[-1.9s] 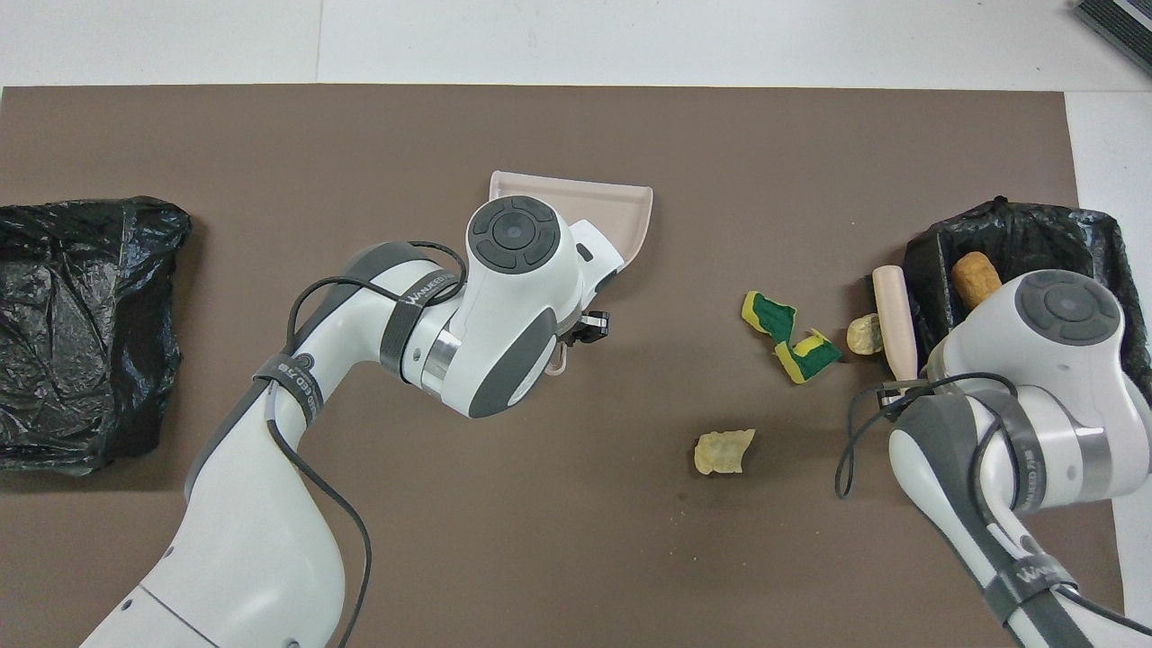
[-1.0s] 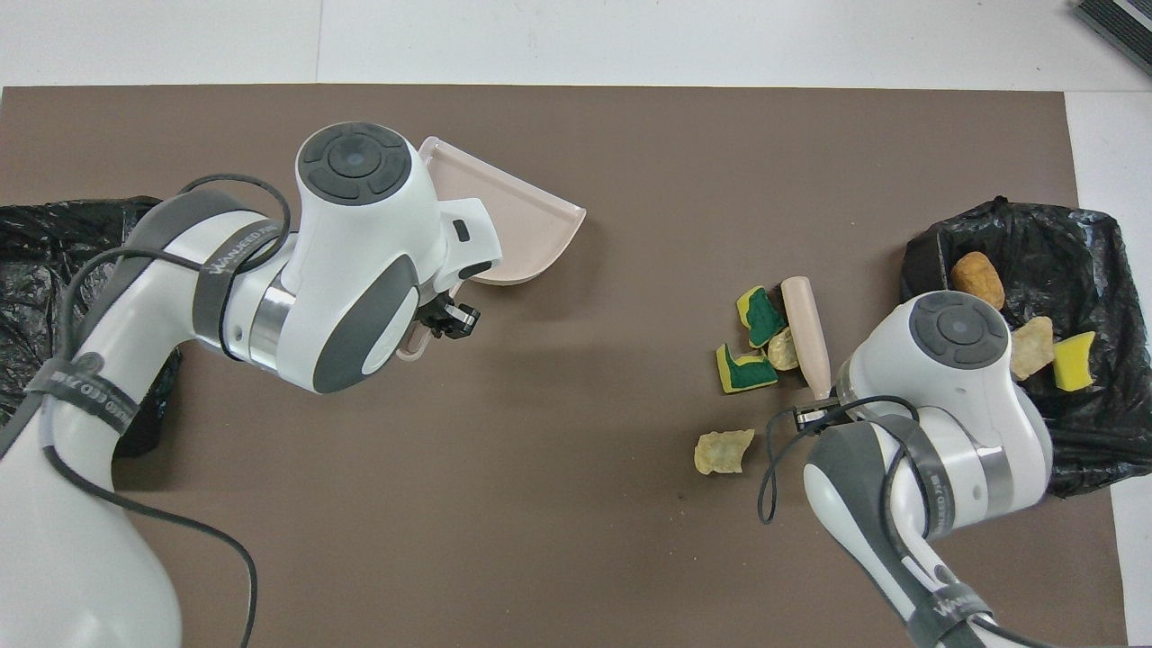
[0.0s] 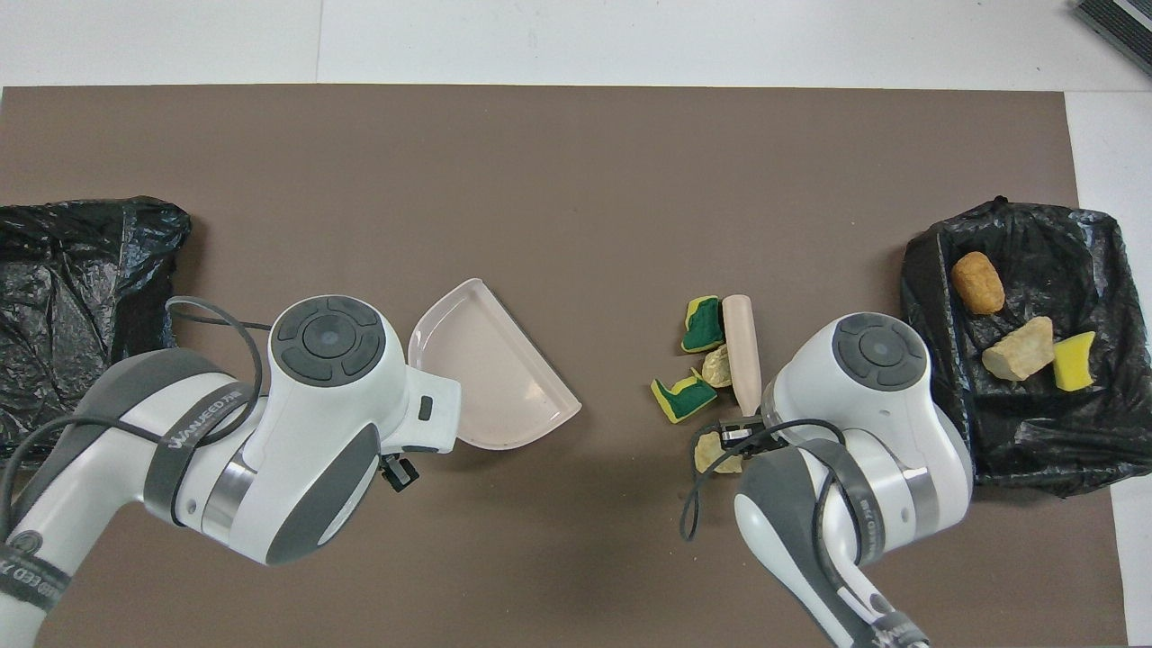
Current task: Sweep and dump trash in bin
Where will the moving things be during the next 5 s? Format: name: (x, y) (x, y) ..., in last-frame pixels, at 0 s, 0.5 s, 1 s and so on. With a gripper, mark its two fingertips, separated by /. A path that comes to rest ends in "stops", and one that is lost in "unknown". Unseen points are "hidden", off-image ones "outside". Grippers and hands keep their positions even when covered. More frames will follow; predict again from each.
beige hand brush: (751, 401) (711, 409) (702, 416) (751, 445) (753, 486) (721, 467) (664, 431) (594, 457) (576, 463) (654, 383) (692, 340)
green and yellow sponge piece: (704, 324) (666, 329) (648, 331) (648, 331) (648, 331) (646, 320) (642, 301) (634, 302) (633, 300) (648, 270) (648, 270)
green and yellow sponge piece: (682, 396) (652, 414) (641, 423) (641, 423) (641, 423) (626, 411) (593, 392) (512, 410) (475, 400) stops
small croissant piece: (722, 365) (684, 373) (663, 376) (664, 376) (664, 376) (656, 365) (636, 345) (580, 342) (605, 326) (628, 297) (630, 299)
pale bread chunk: (724, 452) (724, 452) hidden (724, 452) (724, 452) (695, 431) (637, 397) (551, 425) (510, 434) stops
robot's right gripper: (767, 449)/(748, 450) (723, 458)/(705, 460) (718, 467)/(698, 468) (758, 509)/(737, 504) (767, 564)/(746, 556) (713, 527)/(695, 520) (669, 476)/(651, 472) (617, 507)/(598, 509) (594, 520)/(575, 524) (677, 443)/(658, 446) (721, 383)/(700, 387)

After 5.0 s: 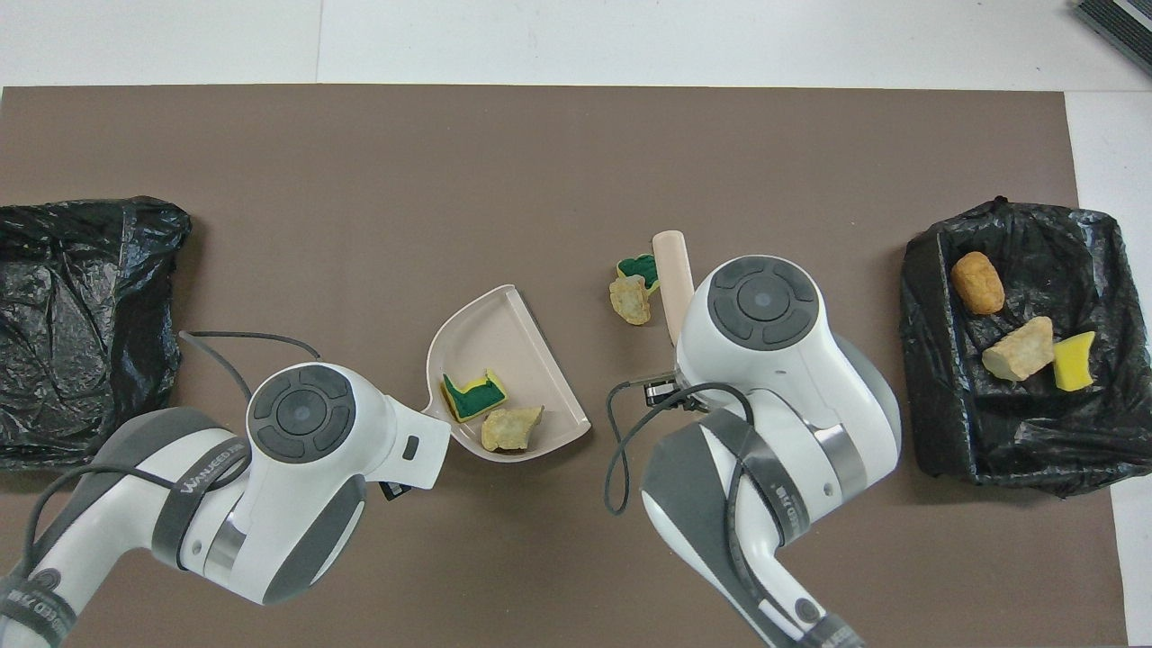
beige dustpan: (491, 383) (494, 370) (495, 367) (492, 362) (479, 341) (450, 315) (366, 296) (224, 284) (68, 307) (0, 321) (0, 336)
beige hand brush: (689, 342) (711, 312) (637, 355) (598, 397) (646, 381) (672, 388) (636, 461) (615, 505) (578, 524) (584, 526) (590, 529)
green and yellow sponge piece: (648, 270) (632, 273) (572, 296) (524, 337) (530, 318) (506, 290) (428, 270) (292, 257) (122, 281) (9, 306) hidden
green and yellow sponge piece: (473, 394) (476, 379) (477, 376) (472, 372) (460, 354) (430, 330) (348, 314) (205, 308) (34, 333) hidden hidden
small croissant piece: (630, 299) (615, 302) (563, 327) (525, 370) (516, 351) (492, 324) (411, 305) (268, 292) (91, 319) (0, 349) hidden
pale bread chunk: (511, 427) (515, 412) (516, 407) (512, 404) (501, 385) (476, 360) (399, 343) (261, 335) (99, 364) hidden hidden
robot's left gripper: (392, 452)/(381, 431) (398, 439)/(387, 419) (401, 438)/(389, 418) (401, 438)/(389, 418) (389, 422)/(375, 403) (364, 403)/(348, 384) (270, 392)/(253, 373) (106, 390)/(88, 370) outside outside outside
robot's right gripper: (717, 387)/(696, 390) (738, 340)/(721, 346) (668, 395)/(652, 403) (617, 457)/(600, 466) (677, 427)/(660, 435) (705, 439)/(686, 445) (660, 522)/(639, 527) (638, 567)/(617, 569) (593, 583)/(574, 585) (609, 581)/(565, 584) (670, 538)/(589, 541)

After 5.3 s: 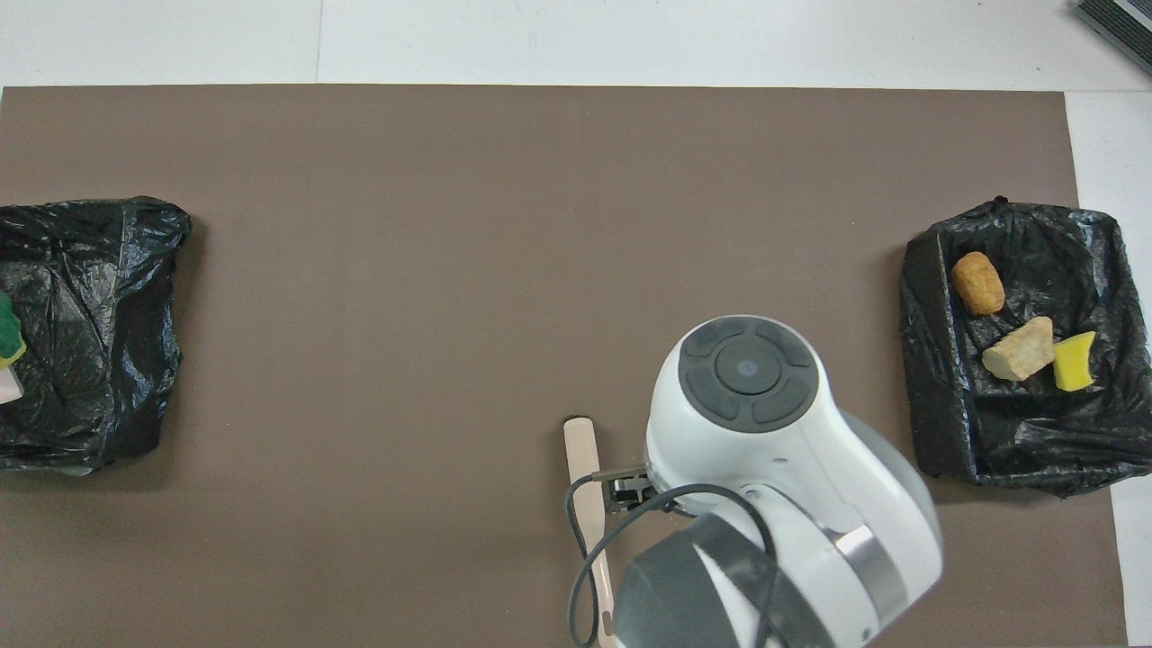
beige dustpan: (0, 342) hidden hidden hidden hidden hidden hidden (0, 288) (100, 243) (256, 206) (396, 193)
green and yellow sponge piece: (4, 333) (43, 344) (20, 336) (29, 326) (31, 324) (31, 324) (31, 324) (31, 324) (31, 324) hidden hidden
robot's left gripper: outside outside outside outside outside outside outside outside outside (208, 319)/(179, 309) (384, 313)/(355, 309)
robot's right gripper: (728, 488)/(643, 500) (860, 390)/(772, 417) (913, 358)/(821, 390) (968, 296)/(870, 318) (1109, 268)/(1002, 270) (1139, 321)/(1034, 315) (1118, 334)/(1016, 328) stops

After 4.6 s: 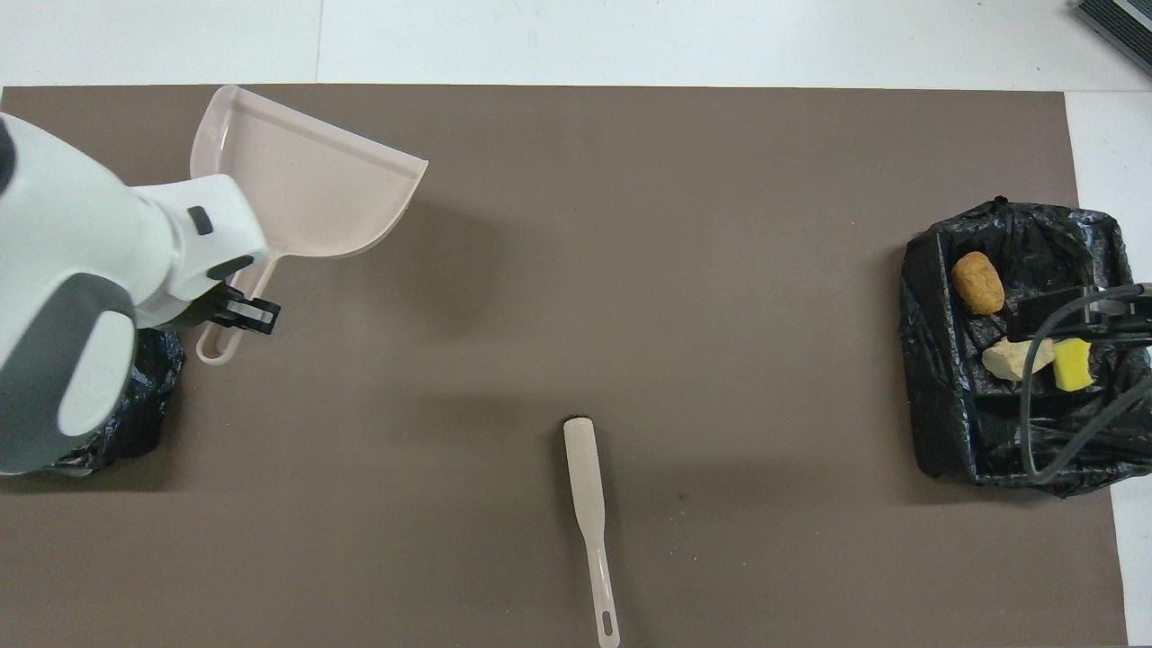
beige dustpan: (295, 198) (427, 191) (533, 200) (582, 230) (587, 255) (589, 269) stops
robot's left gripper: (255, 318)/(225, 309) (422, 314)/(394, 311) (546, 300)/(521, 300) (589, 331)/(565, 330) (598, 347)/(575, 346) (603, 353)/(573, 354) (590, 322)/(519, 331) (465, 302)/(393, 315) (323, 287)/(244, 301) (228, 305)/(143, 314) (136, 323)/(44, 327)

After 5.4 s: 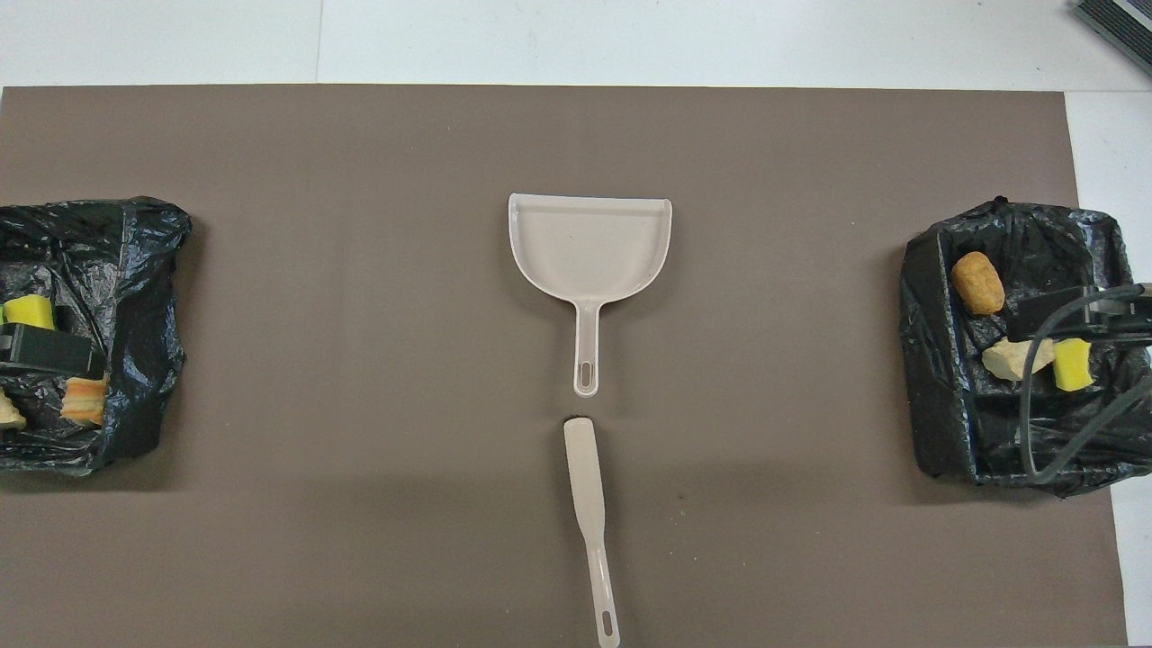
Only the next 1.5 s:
robot's left gripper: (90, 365)/outside (66, 369)/outside (63, 367)/outside (43, 360)/outside

